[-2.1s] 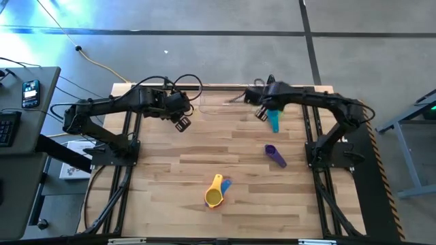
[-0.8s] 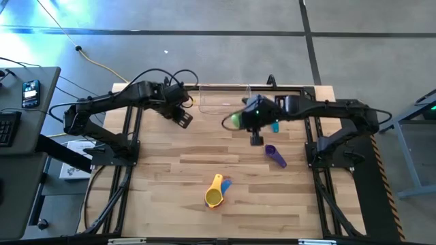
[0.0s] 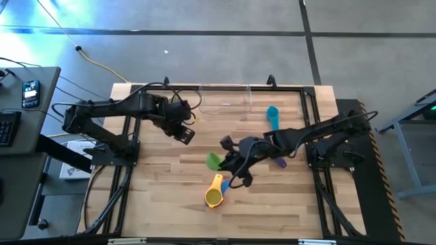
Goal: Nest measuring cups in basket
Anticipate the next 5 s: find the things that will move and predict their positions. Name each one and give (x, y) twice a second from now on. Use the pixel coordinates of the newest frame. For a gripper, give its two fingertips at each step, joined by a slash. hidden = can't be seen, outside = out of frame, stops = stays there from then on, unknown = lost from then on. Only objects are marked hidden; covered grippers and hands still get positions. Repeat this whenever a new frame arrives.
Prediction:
green measuring cup: (218, 162) (215, 177) (224, 165) (232, 148) (235, 141) (234, 139) (235, 138) (236, 139) (233, 152) (230, 168) (229, 172)
yellow measuring cup: (215, 192) (215, 192) (215, 192) (215, 192) (216, 190) (217, 188) (223, 182) (231, 176) stops
blue measuring cup: (217, 193) (217, 193) (217, 193) (217, 193) (218, 192) (218, 191) (223, 186) (231, 179) stops
orange measuring cup: (215, 194) (215, 194) (215, 194) (215, 194) (216, 192) (217, 190) (223, 184) (231, 177) stops
robot's left gripper: (182, 135)/(184, 137) (181, 139)/(185, 141) (184, 153)/(187, 155) (191, 184)/(194, 186) (202, 205)/(205, 207) (204, 206)/(207, 209) (209, 192)/(212, 194) (211, 178)/(214, 180) (203, 172)/(206, 174) (203, 161)/(205, 163) (203, 161)/(205, 163)
robot's right gripper: (217, 170)/(217, 170) (217, 185)/(216, 184) (226, 170)/(226, 170) (234, 154)/(234, 154) (236, 146)/(236, 145) (235, 146)/(235, 146) (235, 146)/(235, 145) (237, 147)/(237, 146) (236, 165)/(235, 165) (232, 177)/(232, 176) (233, 178)/(232, 178)

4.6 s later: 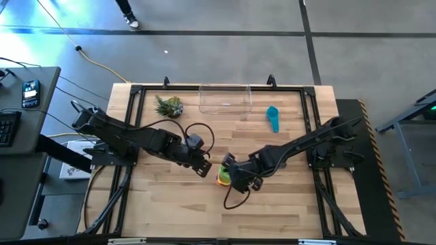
robot's left gripper: (202, 161)/(205, 163) (203, 161)/(205, 163) (203, 161)/(205, 163) (203, 161)/(205, 163) (202, 162)/(205, 164) (193, 150)/(195, 153) (193, 131)/(194, 134) (191, 119)/(193, 122) (188, 111)/(190, 114) (186, 106)/(188, 109) (186, 105)/(188, 108)
robot's right gripper: (232, 176)/(232, 176) (233, 179)/(232, 179) (233, 180)/(231, 178) (233, 178)/(230, 176) (232, 171)/(230, 168) (235, 147)/(236, 144) (256, 123)/(259, 120) (264, 113)/(268, 108) (263, 112)/(267, 108) (264, 118)/(268, 114) (267, 119)/(268, 118)

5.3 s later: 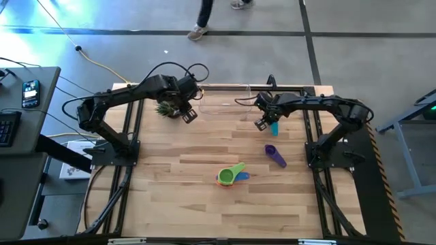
teal measuring cup: (273, 121) (265, 131) (254, 140) (235, 155) (229, 168) (229, 173) stops
robot's left gripper: (185, 107)/(187, 109) (182, 117)/(183, 119) (180, 126)/(182, 129) (180, 137)/(182, 140) (180, 140)/(182, 142) (180, 140)/(182, 142) (180, 140)/(182, 142) (180, 140)/(182, 143) (182, 141)/(183, 144) (187, 141)/(188, 144) (189, 138)/(190, 141)
robot's right gripper: (267, 120)/(267, 120) (258, 124)/(258, 124) (248, 141)/(248, 141) (232, 156)/(232, 156) (230, 176)/(230, 176) (231, 177)/(230, 177) (232, 178)/(230, 176) (234, 173)/(233, 169) (257, 160)/(258, 157) (270, 157)/(272, 155) (267, 154)/(269, 152)

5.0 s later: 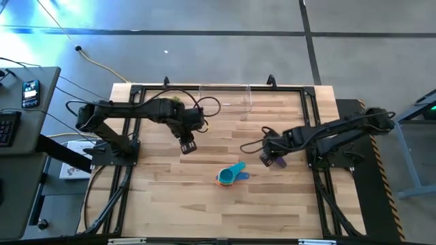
purple measuring cup: (275, 155) (275, 155) (274, 157) (265, 153) hidden hidden hidden hidden hidden hidden hidden
robot's right gripper: (267, 154)/(269, 152) (265, 156)/(268, 152) (266, 157)/(268, 155) (258, 152)/(259, 152) (236, 156)/(236, 156) (228, 174)/(228, 174) (231, 178)/(231, 178) (231, 179)/(230, 179) (231, 178)/(230, 178) (231, 175)/(228, 172) (244, 162)/(243, 158)

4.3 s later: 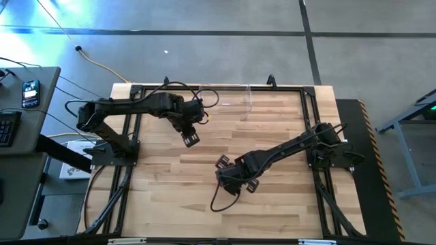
robot's left gripper: (190, 132)/(192, 134) (191, 136)/(192, 139) (191, 155)/(192, 158) (199, 171)/(201, 174) (212, 188)/(213, 191) (223, 198)/(224, 202) (222, 193)/(223, 196) (221, 178)/(222, 181) (216, 183)/(218, 186) (218, 191)/(219, 194) (224, 186)/(226, 189)
robot's right gripper: (232, 178)/(229, 176) (235, 169)/(233, 165) (246, 156)/(245, 152) (240, 156)/(239, 152) (239, 158)/(238, 155) (240, 160)/(239, 157) (243, 168)/(242, 164) (241, 173)/(241, 169) (249, 165)/(249, 161) (250, 166)/(250, 162) (245, 168)/(247, 164)

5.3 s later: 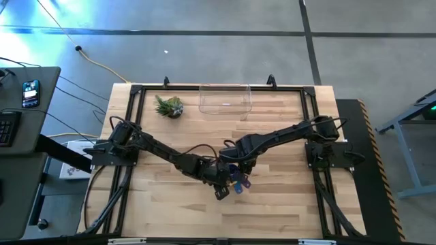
blue measuring cup: (233, 178) (233, 177) (233, 177) (233, 177) (233, 177) (233, 177) (233, 177) (234, 175) (234, 174) (235, 173) (239, 170)
robot's left gripper: (225, 180)/(226, 183) (220, 174)/(221, 177) (219, 177)/(219, 180) (220, 176)/(220, 179) (224, 177)/(224, 181) (225, 182)/(226, 186) (228, 185)/(228, 189) (231, 180)/(232, 183) (229, 180)/(230, 183) (232, 180)/(233, 184) (234, 175)/(235, 179)
robot's right gripper: (245, 171)/(247, 167) (249, 169)/(251, 165) (252, 162)/(255, 159) (255, 162)/(258, 159) (255, 169)/(258, 167) (250, 168)/(252, 166) (246, 174)/(249, 172) (242, 181)/(244, 179) (245, 180)/(248, 178) (247, 178)/(250, 176) (244, 181)/(247, 179)

